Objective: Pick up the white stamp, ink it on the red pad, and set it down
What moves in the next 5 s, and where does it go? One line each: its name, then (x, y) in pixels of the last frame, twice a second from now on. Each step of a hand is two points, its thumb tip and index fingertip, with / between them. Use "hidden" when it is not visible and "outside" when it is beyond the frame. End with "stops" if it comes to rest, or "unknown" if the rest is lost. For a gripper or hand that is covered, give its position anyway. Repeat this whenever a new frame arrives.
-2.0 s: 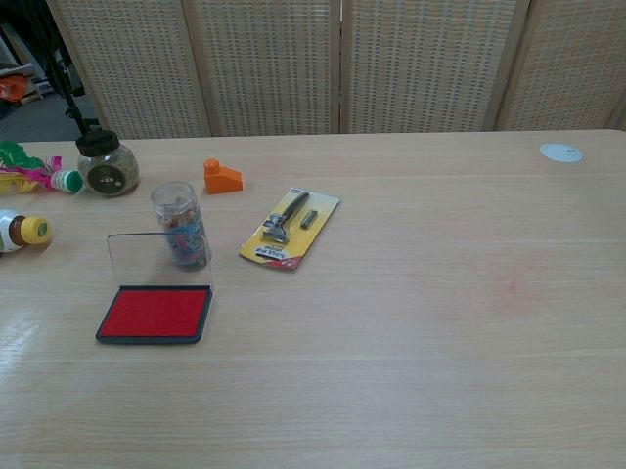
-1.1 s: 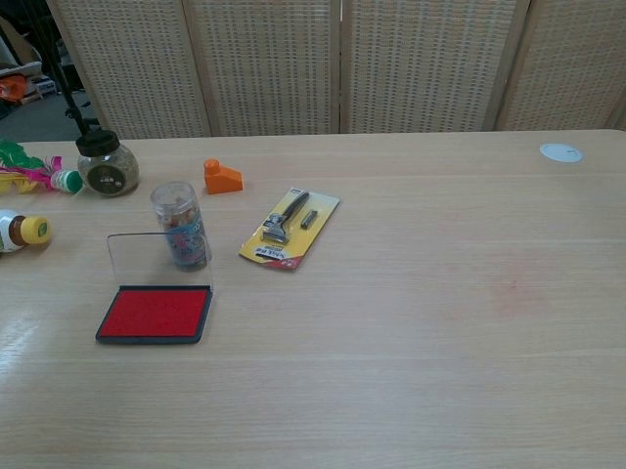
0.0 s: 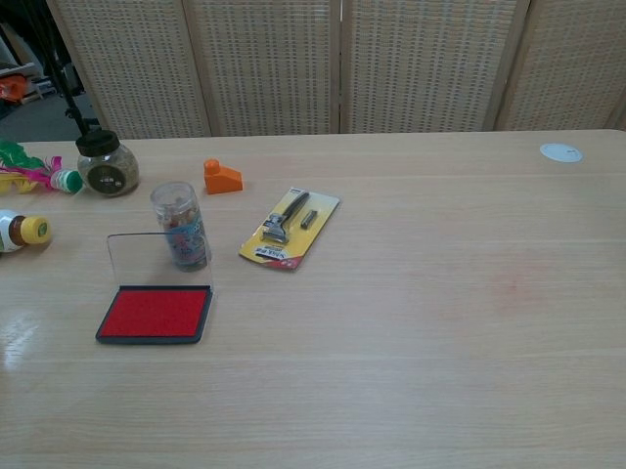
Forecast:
white stamp with red base: hidden hidden hidden hidden hidden hidden (33, 236) (81, 251) (128, 285) (137, 300) (138, 305)
robot hand: outside outside outside outside outside outside (4, 231)/(13, 216) (57, 242)/(64, 229) (110, 274)/(116, 262) (120, 288)/(126, 277) (119, 296)/(125, 284)

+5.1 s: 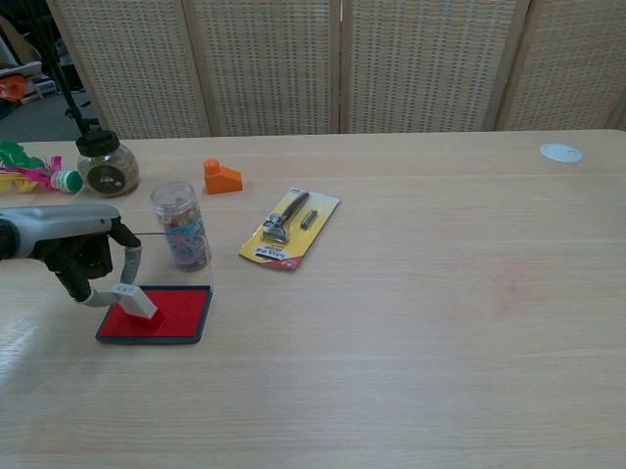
white stamp with red base: (138, 306) (140, 304) (143, 304) (137, 294) (102, 283) (37, 290) (22, 301) (25, 309) (21, 313) (17, 320) (16, 321)
robot hand: (119, 297)/(125, 285) (124, 296)/(131, 284) (128, 296)/(134, 283) (121, 289)/(128, 275) (84, 277)/(92, 263) (16, 283)/(26, 269) (2, 295)/(10, 281) (7, 299)/(18, 286) (7, 299)/(18, 287) (1, 306)/(5, 292) outside

